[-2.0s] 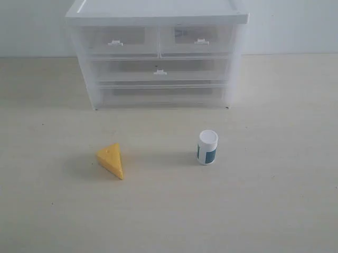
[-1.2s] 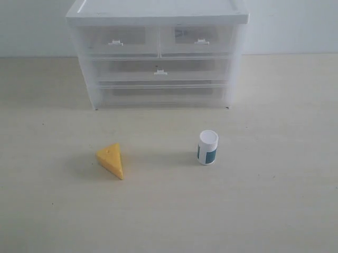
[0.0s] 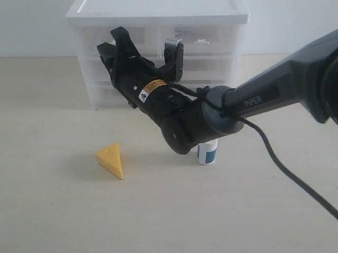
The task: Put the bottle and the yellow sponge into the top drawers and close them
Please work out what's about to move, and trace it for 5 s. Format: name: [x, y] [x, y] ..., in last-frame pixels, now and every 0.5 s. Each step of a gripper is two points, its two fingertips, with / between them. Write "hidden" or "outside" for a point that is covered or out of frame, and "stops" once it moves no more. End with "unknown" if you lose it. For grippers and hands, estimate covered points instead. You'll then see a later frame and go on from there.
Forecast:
yellow triangular sponge: [111, 160] [111, 160] [111, 160] [111, 160] [111, 160] [111, 160] [111, 160] [111, 160] [111, 162] [66, 186] [77, 81]
small clear plastic drawer: [119, 40] [119, 40] [112, 47] [99, 67] [99, 71] [96, 73] stops
robot's right gripper: [101, 44]/[105, 56] [104, 37]/[111, 57] [106, 51]/[107, 52] [88, 106]/[90, 108] [82, 163]/[121, 149] [87, 176]/[123, 149] [85, 181]/[121, 145] [88, 183]/[124, 147] [92, 181]/[125, 145] [97, 178]/[109, 162] [78, 50]/[98, 33]

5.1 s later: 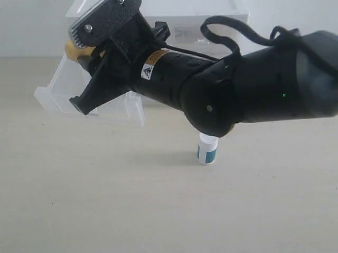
yellow triangular sponge: [82, 53] hidden hidden [112, 97] [126, 97] hidden hidden hidden [128, 39] stops
small clear plastic drawer: [95, 74] [95, 74] [95, 74] [99, 73] [107, 71] [106, 66] [108, 54] [116, 43] [119, 40] stops
robot's right gripper: [82, 61]/[100, 45] [80, 75]/[116, 47] [60, 133]/[62, 130] [98, 103]/[100, 101] [100, 56]/[102, 55] [75, 108]/[77, 106] [105, 61]/[106, 59] [112, 32]/[114, 31] [156, 1]/[158, 1] [196, 7]/[196, 7] [196, 31]/[204, 54]

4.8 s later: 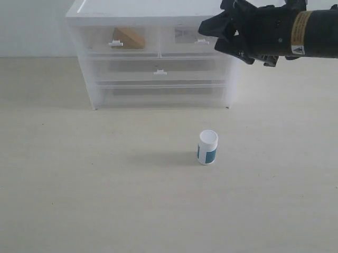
white bottle with teal label: [208, 148] [208, 148] [208, 148] [208, 148] [208, 148] [208, 148] [206, 147] [205, 147] [203, 147] [172, 105] hidden
small clear plastic drawer: [197, 40] [197, 40] [197, 40] [197, 40] [201, 51] [204, 64] stops
robot's right gripper: [203, 26]/[215, 41] [197, 41]/[198, 49] [200, 39]/[202, 47] [198, 39]/[199, 42] [200, 55]/[201, 57] [190, 97]/[200, 109] [188, 134]/[208, 127] [202, 150]/[226, 133] [196, 155]/[207, 144] [165, 149]/[166, 121] [205, 43]/[209, 14]

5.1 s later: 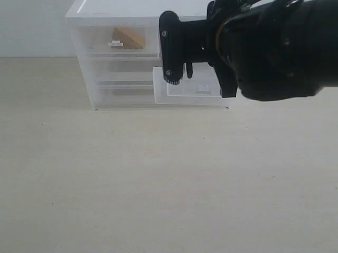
white bottle with teal label: hidden hidden hidden hidden hidden hidden hidden hidden [206, 54] [206, 30] [204, 30]
small clear plastic drawer: [204, 66] [204, 67] [204, 66] [204, 64] [200, 56] [198, 54] [198, 55] [199, 55] [199, 53] [199, 44] [197, 40]
robot's right gripper: [215, 45]/[215, 18] [211, 66]/[209, 17] [176, 65]/[176, 64] [197, 96]/[197, 96] [205, 60]/[205, 60] [198, 55]/[198, 55] [223, 82]/[223, 82] [229, 72]/[230, 71] [233, 53]/[233, 53] [231, 21]/[231, 21] [214, 41]/[214, 41]

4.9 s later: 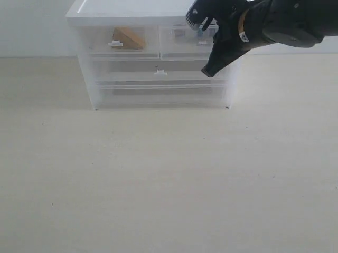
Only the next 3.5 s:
robot's right gripper: [218, 45]/[218, 45] [218, 36]/[218, 36] [218, 69]/[218, 69] [315, 134]/[315, 134] outside outside outside outside

